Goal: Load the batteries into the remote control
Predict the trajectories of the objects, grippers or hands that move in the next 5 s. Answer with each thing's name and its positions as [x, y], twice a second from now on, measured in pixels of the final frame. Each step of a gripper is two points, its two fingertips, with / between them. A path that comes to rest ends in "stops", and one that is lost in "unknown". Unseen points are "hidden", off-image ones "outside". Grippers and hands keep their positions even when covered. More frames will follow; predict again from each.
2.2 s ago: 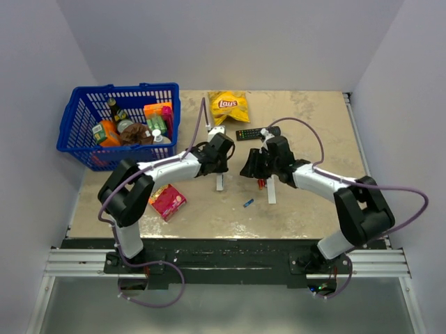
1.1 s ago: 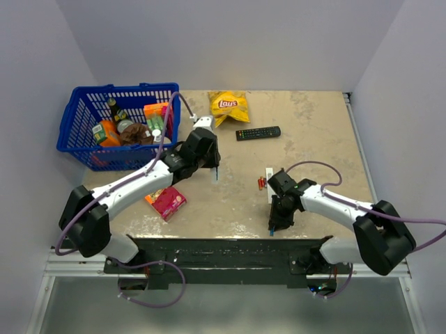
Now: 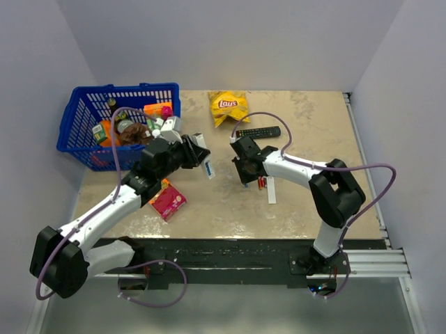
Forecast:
white remote control: [204, 156] [208, 159] [215, 155] [219, 153] [220, 151] [220, 150] [218, 147] [215, 146] [208, 146] [203, 146] [201, 147]
robot's left gripper: [204, 151]/[208, 151] [209, 153]/[213, 154] [219, 148]/[222, 150] [222, 146]/[225, 148] [223, 144]/[225, 146] [224, 144]/[226, 146] [223, 141]/[225, 142] [220, 140]/[223, 141] [205, 136]/[209, 138] [203, 139]/[207, 141] [201, 140]/[205, 141]
robot's right gripper: [244, 181]/[246, 181] [245, 185]/[256, 180] [231, 155]/[244, 145] [223, 163]/[231, 154] [222, 161]/[228, 153] [221, 159]/[226, 153] [223, 164]/[226, 159] [226, 160]/[236, 150] [242, 155]/[258, 146] [244, 166]/[263, 160] [248, 173]/[265, 169]

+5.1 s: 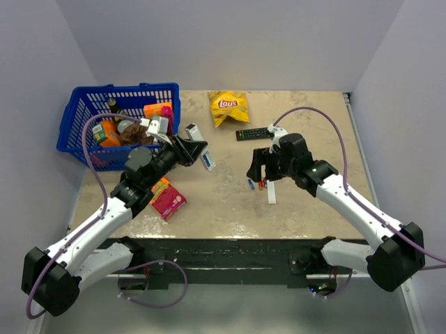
blue battery: [251, 184] [251, 184] [251, 184] [251, 184] hidden hidden hidden hidden [258, 193] [256, 196] [254, 199]
robot's right gripper: [248, 174]/[265, 171] [248, 180]/[263, 177] [249, 186]/[259, 184] [248, 185]/[256, 183] [250, 189]/[254, 187] [255, 194]/[256, 193] [255, 199]/[259, 197] [260, 198]/[267, 194] [249, 188]/[256, 185] [245, 190]/[250, 187] [248, 196]/[251, 194]

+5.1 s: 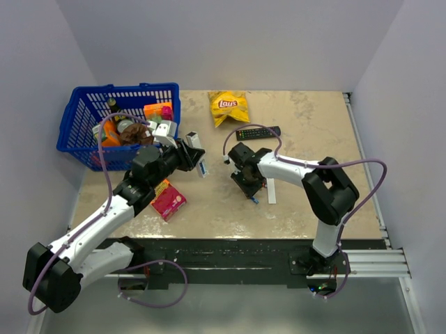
blue battery: [254, 200] [255, 201] [260, 200] [264, 202] [263, 201] [261, 199] [261, 199] [261, 199] [261, 199] [261, 199] hidden
robot's right gripper: [248, 197]/[251, 195] [251, 199]/[252, 199] [263, 192]/[263, 192] [270, 200]/[270, 200] [265, 198]/[265, 198] [262, 180]/[267, 193] [260, 171]/[275, 169] [262, 185]/[267, 174] [263, 196]/[265, 187] [262, 202]/[264, 193] [262, 202]/[263, 195]

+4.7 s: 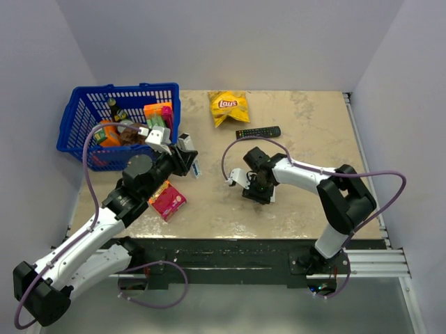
white remote control: [190, 155] [190, 156] [191, 157] [191, 157] [192, 157] [195, 153] [203, 149] [210, 148] [216, 145] [219, 142] [219, 144]
blue battery: hidden hidden hidden hidden hidden hidden [235, 168] [233, 159] [232, 154] [230, 156] [232, 159]
robot's left gripper: [190, 150]/[196, 151] [191, 150]/[196, 151] [192, 150]/[197, 152] [192, 151]/[198, 152] [193, 151]/[198, 152] [195, 148]/[200, 149] [203, 143]/[208, 144] [211, 141]/[216, 142] [218, 138]/[222, 139] stops
robot's right gripper: [262, 203]/[263, 194] [261, 201]/[262, 196] [252, 199]/[253, 198] [249, 202]/[252, 198] [251, 203]/[253, 200] [247, 201]/[247, 201] [238, 174]/[238, 174] [235, 163]/[235, 163] [235, 159]/[235, 159] [233, 164]/[234, 164] [236, 166]/[236, 166]

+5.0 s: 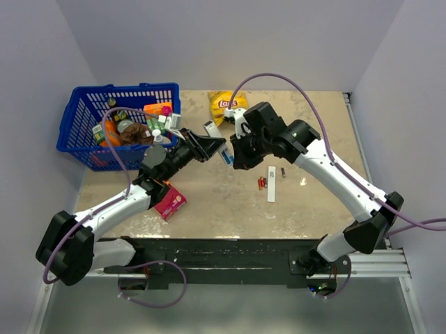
white remote control: [220, 144] [221, 146] [222, 151] [222, 156] stops
blue battery: [232, 159] [232, 160] [231, 163] [231, 167] [231, 168] [231, 168] [231, 168] [236, 173] [237, 172] stops
robot's left gripper: [221, 138]/[224, 138] [223, 140]/[226, 141] [225, 146]/[228, 147] [226, 150]/[228, 150] [225, 152]/[227, 152] stops

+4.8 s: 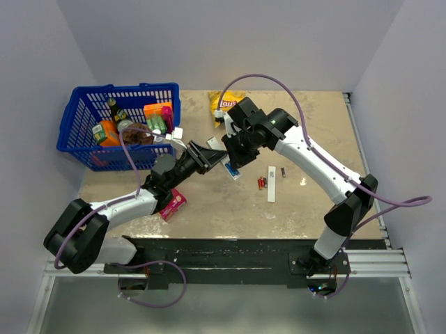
white remote control: [224, 159] [224, 158] [224, 157] [220, 153] [218, 152] [219, 152] stops
blue battery: [235, 170] [234, 168] [234, 166] [230, 163] stops
robot's left gripper: [225, 154]/[227, 152] [225, 154]/[226, 152] [225, 153]/[226, 151] [221, 148]/[222, 146] [221, 148]/[221, 145] [221, 147]/[221, 145] [222, 146]/[222, 144] stops
robot's right gripper: [234, 168]/[235, 167] [233, 166]/[235, 165] [227, 156]/[234, 151] [239, 157]/[245, 148] [239, 162]/[244, 153] [236, 163]/[241, 154] [241, 168]/[245, 157] [235, 171]/[235, 159] [232, 170]/[231, 163] [230, 172]/[230, 166] [227, 174]/[226, 169]

